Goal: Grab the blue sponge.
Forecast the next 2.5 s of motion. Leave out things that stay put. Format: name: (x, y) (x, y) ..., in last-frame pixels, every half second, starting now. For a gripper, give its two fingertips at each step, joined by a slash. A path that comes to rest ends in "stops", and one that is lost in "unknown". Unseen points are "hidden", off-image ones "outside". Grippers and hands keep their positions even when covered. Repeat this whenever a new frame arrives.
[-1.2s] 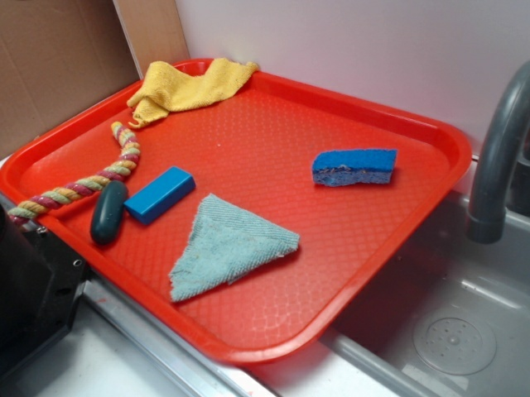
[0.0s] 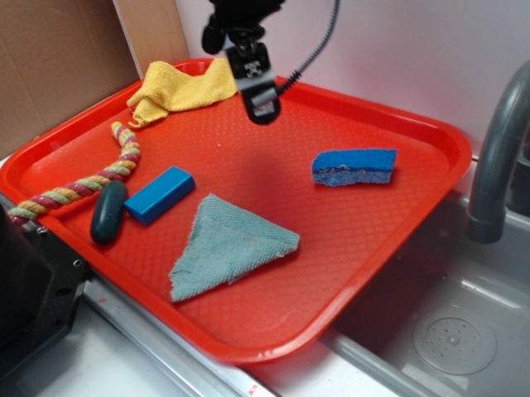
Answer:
blue sponge: (354, 166) (354, 166) (354, 166) (335, 158) (304, 145) (278, 135)
robot's right gripper: (262, 82)/(276, 116) (281, 87)/(290, 124) (334, 121)/(332, 160) (385, 154)/(376, 195) (360, 176)/(357, 209) (269, 93)/(281, 122)

